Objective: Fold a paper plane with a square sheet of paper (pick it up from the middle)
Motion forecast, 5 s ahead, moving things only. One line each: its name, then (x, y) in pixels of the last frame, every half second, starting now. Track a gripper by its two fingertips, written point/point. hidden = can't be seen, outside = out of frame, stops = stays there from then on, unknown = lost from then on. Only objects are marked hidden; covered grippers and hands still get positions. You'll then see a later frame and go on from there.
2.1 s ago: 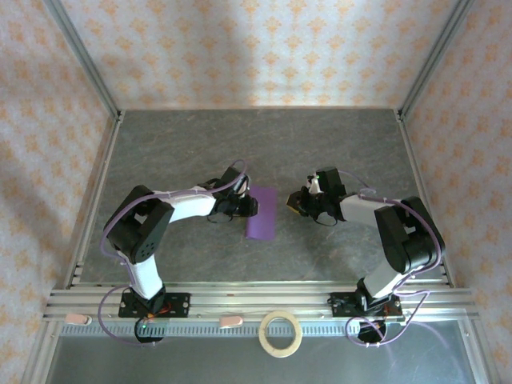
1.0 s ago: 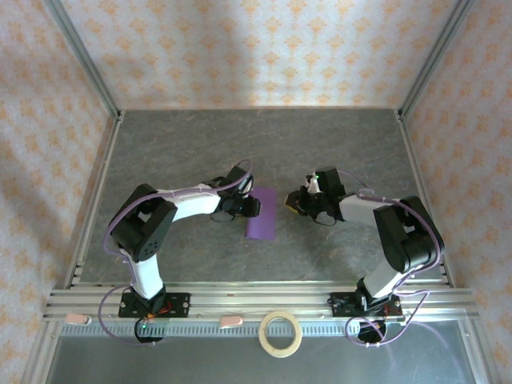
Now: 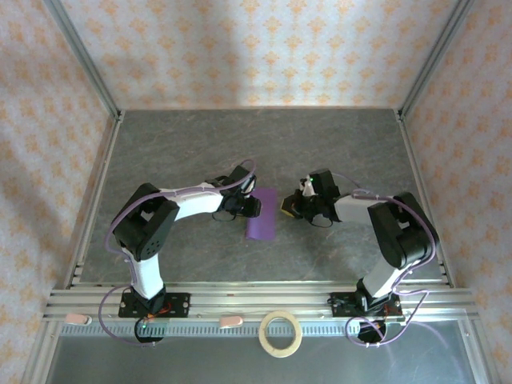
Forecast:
robot's left gripper: (246, 209)/(256, 211) (246, 209)/(254, 211) (246, 209)/(255, 211) (246, 209)/(255, 211) (245, 209)/(255, 211) (245, 209)/(256, 212) (245, 209)/(256, 212) (245, 209)/(256, 212) (246, 209)/(256, 212) (246, 189)/(258, 189) (270, 200)/(270, 200)
robot's right gripper: (281, 209)/(281, 209) (277, 210)/(277, 210) (277, 209)/(277, 209) (277, 209)/(277, 209) (281, 205)/(282, 205) (281, 205)/(282, 205) (278, 207)/(278, 207) (268, 210)/(268, 210) (268, 214)/(268, 214) (272, 213)/(272, 213) (276, 213)/(276, 213)

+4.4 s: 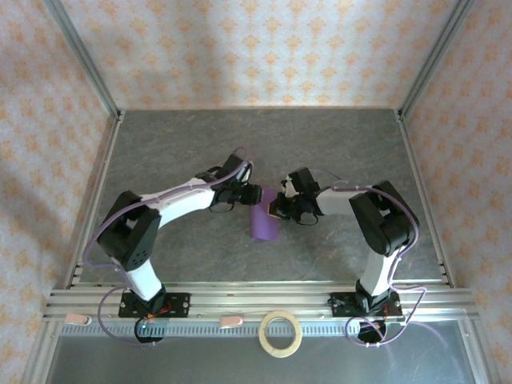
robot's left gripper: (244, 195)/(257, 196) (267, 196)/(268, 196) (267, 205)/(267, 204) (261, 209)/(261, 209) (264, 196)/(264, 196) (256, 193)/(256, 193) (264, 191)/(264, 191) (258, 191)/(258, 191) (249, 182)/(250, 182) (269, 199)/(269, 199) (265, 217)/(266, 217)

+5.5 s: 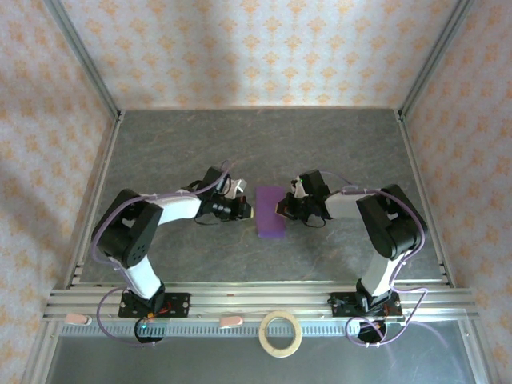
robot's left gripper: (252, 216)/(252, 216) (265, 220)/(266, 219) (255, 227)/(256, 227) (268, 224)/(268, 223) (260, 238)/(260, 238) (261, 224)/(261, 224) (262, 228)/(262, 228) (252, 238)/(252, 239) (268, 223)/(268, 223) (257, 238)/(257, 238) (247, 220)/(248, 220)

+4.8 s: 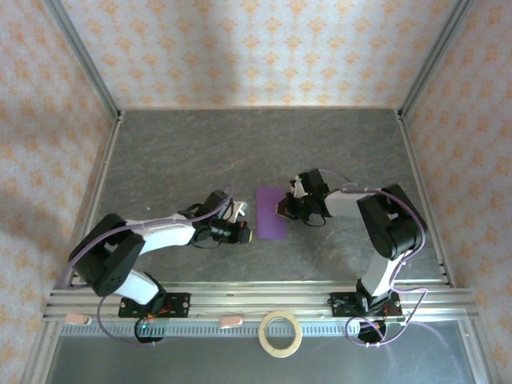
robot's left gripper: (250, 237)/(251, 238) (254, 196)/(254, 196) (263, 188)/(264, 188) (261, 192)/(262, 192) (262, 192)/(262, 192) (262, 193)/(263, 193) (262, 193)/(263, 193) (263, 175)/(271, 176) (274, 220)/(287, 232) (274, 223)/(285, 237) (273, 225)/(279, 234)
robot's right gripper: (278, 213)/(278, 213) (274, 206)/(278, 207) (283, 216)/(291, 220) (282, 224)/(290, 228) (279, 224)/(285, 229) (273, 211)/(277, 214) (277, 210)/(277, 210) (281, 218)/(281, 218) (280, 213)/(280, 213) stops

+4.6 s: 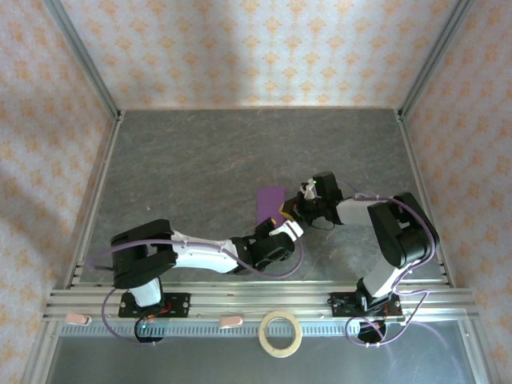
robot's left gripper: (274, 222)/(285, 236) (274, 226)/(278, 232) (277, 229)/(278, 229) (278, 220)/(279, 220) (279, 216)/(279, 216) (280, 219)/(281, 219) (275, 217)/(275, 217) (269, 216)/(270, 216) (265, 216)/(265, 216) stops
robot's right gripper: (280, 212)/(280, 212) (280, 211)/(280, 211) (281, 209)/(285, 213) (307, 198)/(313, 202) (290, 221)/(290, 221) (286, 227)/(286, 227) stops

